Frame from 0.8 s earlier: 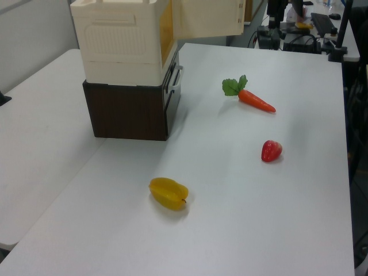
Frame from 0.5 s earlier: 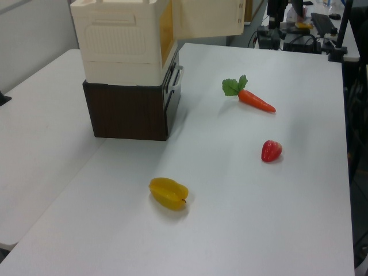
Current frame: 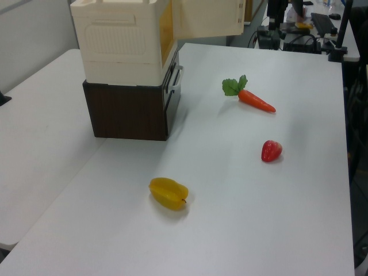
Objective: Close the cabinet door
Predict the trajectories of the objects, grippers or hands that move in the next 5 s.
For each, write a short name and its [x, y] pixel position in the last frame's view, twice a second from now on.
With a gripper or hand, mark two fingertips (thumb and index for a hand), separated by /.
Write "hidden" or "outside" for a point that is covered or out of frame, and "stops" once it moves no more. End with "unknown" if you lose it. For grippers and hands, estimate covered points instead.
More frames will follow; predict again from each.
cream cabinet door: [209, 15] [209, 15] [209, 15] [209, 15] [209, 15] [209, 15] [209, 15] [209, 15] [210, 16] [209, 20] [205, 24]
human hand: outside outside outside outside outside outside outside [364, 15]/[367, 18] [363, 19]/[367, 21] [364, 24]/[367, 26] [363, 27]/[366, 28]
gripper: [281, 23]/[273, 30] [281, 24]/[273, 31] [278, 28]/[275, 33] [277, 32]/[277, 32] [281, 25]/[281, 25] [279, 18]/[279, 18] [260, 16]/[260, 16] [246, 14]/[246, 14] [234, 16]/[234, 16] [228, 27]/[228, 27] [216, 36]/[216, 36]

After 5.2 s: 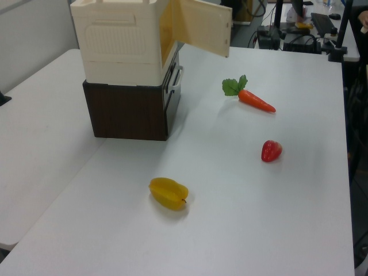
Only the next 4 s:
cream cabinet door: [203, 25] [189, 29] [174, 30] [169, 30] stops
human hand: [362, 28]/[366, 29] [359, 29]/[363, 29] [357, 28]/[361, 28] [355, 27]/[359, 25] [355, 27]/[359, 26] [359, 34]/[363, 34] outside outside outside
gripper: [211, 39]/[212, 39] [196, 49]/[196, 50] [176, 51]/[176, 51] [168, 48]/[168, 48] [163, 49]/[163, 49] [164, 53]/[164, 53] [185, 61]/[184, 61] [238, 50]/[238, 50] [265, 43]/[261, 47]

